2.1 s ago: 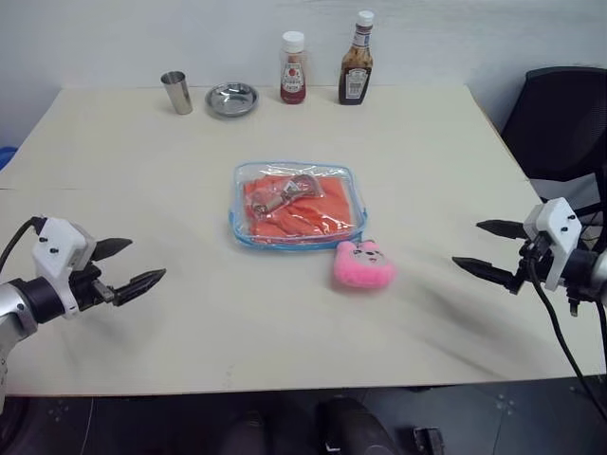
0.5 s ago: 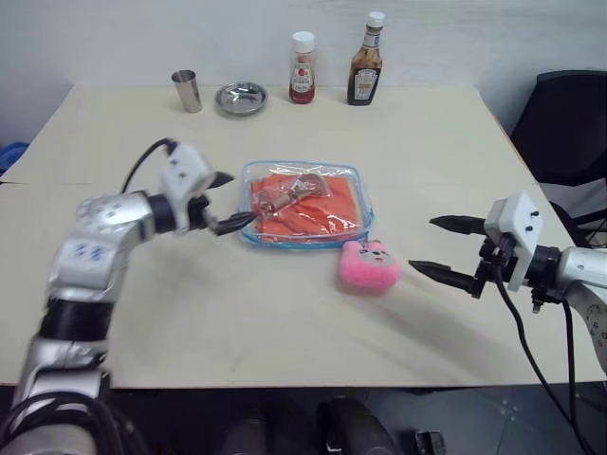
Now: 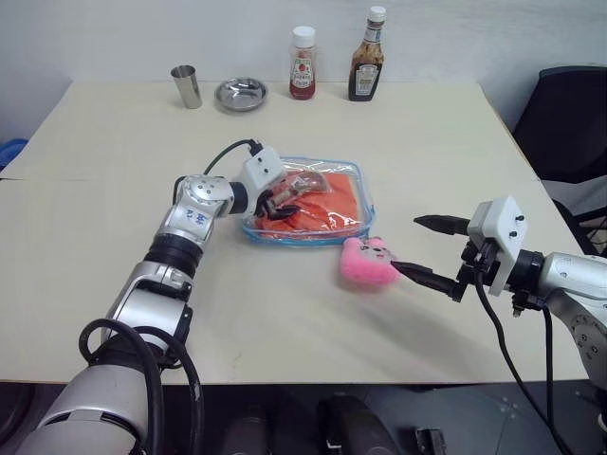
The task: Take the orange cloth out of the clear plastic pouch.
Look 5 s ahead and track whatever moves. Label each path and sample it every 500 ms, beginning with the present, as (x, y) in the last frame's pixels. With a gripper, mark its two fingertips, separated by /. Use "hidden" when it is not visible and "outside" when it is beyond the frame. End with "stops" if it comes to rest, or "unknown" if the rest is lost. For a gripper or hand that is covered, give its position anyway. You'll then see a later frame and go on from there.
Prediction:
clear plastic pouch with blue trim: (307, 202) (304, 201) (305, 202) (311, 203) (312, 201) (318, 198) (317, 198) (303, 211) (287, 227) stops
orange cloth: (306, 204) (304, 203) (305, 203) (311, 203) (311, 202) (315, 199) (314, 199) (302, 212) (287, 229) stops
pink plush toy: (369, 262) (367, 262) (369, 262) (375, 264) (373, 263) (374, 262) (372, 261) (373, 266) (376, 274) (376, 272) (373, 276)
keychain in clear wrapper: (295, 190) (292, 193) (217, 215) (142, 243) (95, 258) (95, 257) (94, 258) (92, 259) hidden hidden hidden
left gripper: (285, 184)/(300, 208) (287, 196)/(289, 201) (235, 193)/(243, 206) (192, 187)/(209, 210) (227, 198)/(238, 229) (270, 210)/(272, 233) (274, 225)/(274, 235) (258, 242)/(258, 245) (241, 257)/(240, 271) (251, 247)/(252, 278) (263, 240)/(266, 272)
right gripper: (414, 220)/(390, 263) (410, 223)/(387, 265) (394, 220)/(377, 265) (382, 222)/(370, 268) (382, 223)/(370, 269) (394, 227)/(378, 272) (399, 229)/(381, 273) (398, 238)/(384, 285) (399, 256)/(387, 298) (403, 260)/(382, 284) (395, 273)/(380, 283)

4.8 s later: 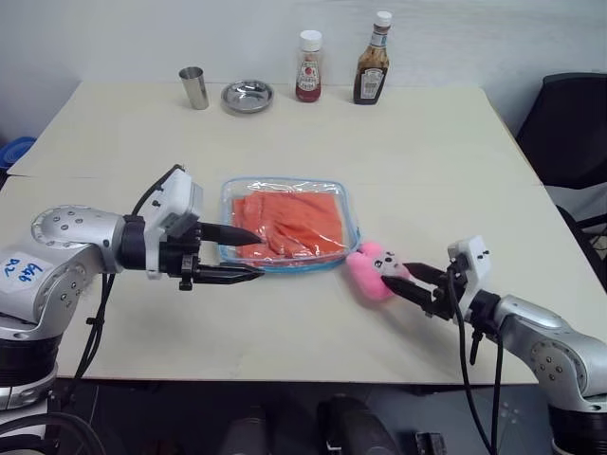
clear plastic pouch with blue trim: (288, 225) (288, 225) (286, 226) (285, 227) (286, 226) (286, 225) (283, 224) (280, 223) (283, 224) (295, 228) (306, 232)
orange cloth: (288, 227) (288, 227) (285, 227) (285, 227) (285, 227) (286, 226) (284, 225) (282, 224) (285, 225) (295, 229) (304, 233)
pink plush toy: (377, 271) (367, 285) (350, 293) (339, 292) (339, 292) (346, 297) (346, 299) (346, 301) (324, 296) (269, 283) (213, 269)
left gripper: (263, 241)/(265, 273) (264, 240)/(268, 271) (266, 245)/(271, 277) (276, 247)/(280, 279) (329, 279)/(324, 307) (345, 294)/(339, 309) (343, 299)/(339, 310) (342, 303)/(339, 311) (317, 299)/(314, 306) (256, 284)/(254, 290) (194, 268)/(193, 274)
right gripper: (401, 264)/(381, 277) (387, 285)/(378, 293) (362, 299)/(354, 306) (347, 289)/(330, 318) (347, 289)/(328, 324) (355, 292)/(340, 328) (346, 279)/(338, 302) (337, 266)/(336, 275) (341, 259)/(343, 263) (359, 255)/(361, 259) (377, 250)/(379, 255)

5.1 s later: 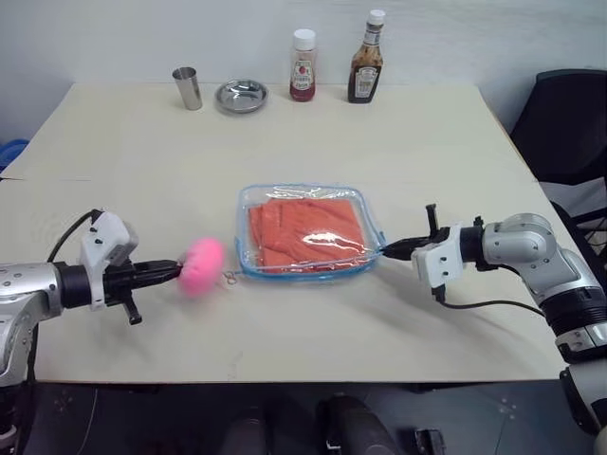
clear plastic pouch with blue trim: (308, 232) (308, 233) (311, 233) (314, 234) (312, 234) (320, 228) (322, 224) stops
orange cloth: (306, 234) (307, 234) (310, 234) (314, 234) (311, 234) (319, 228) stops
pink plush toy: (202, 266) (216, 277) (220, 280) (223, 281) (221, 279) (237, 266) (243, 263) stops
left gripper: (182, 265)/(181, 271) (218, 265)/(217, 278) (247, 258)/(243, 280) (268, 251)/(261, 282) (260, 262)/(258, 275) (271, 245)/(270, 251) (277, 236)/(277, 242) (278, 244)/(277, 248) (279, 244)/(278, 248) stops
right gripper: (380, 249)/(382, 254) (379, 248)/(379, 265) (378, 250)/(375, 279) (376, 252)/(371, 289) (375, 250)/(370, 287) (371, 254)/(366, 291) (355, 255)/(346, 283) (339, 253)/(333, 269) (332, 252)/(325, 268) (324, 248)/(323, 262) (338, 253)/(336, 263)

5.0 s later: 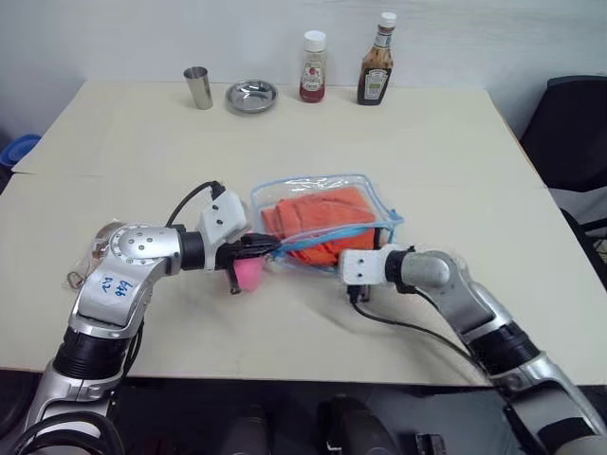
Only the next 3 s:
clear plastic pouch with blue trim: (324, 224) (332, 229) (327, 229) (317, 230) (306, 231) (313, 241) (322, 252)
orange cloth: (322, 226) (332, 238) (367, 245) (402, 243) (437, 240) (449, 248) (462, 258)
pink plush toy: (245, 264) (244, 269) (235, 281) (232, 290) (229, 298) stops
left gripper: (282, 241)/(281, 246) (288, 237)/(287, 242) (277, 250)/(277, 254) (271, 262)/(270, 266) (265, 274)/(264, 279) (267, 268)/(267, 284) (268, 259)/(269, 290)
right gripper: (338, 253)/(336, 263) (343, 269)/(342, 277) (385, 272)/(386, 278) (428, 261)/(429, 267) (471, 251)/(471, 256) (479, 260)/(469, 274) (486, 270)/(463, 295)

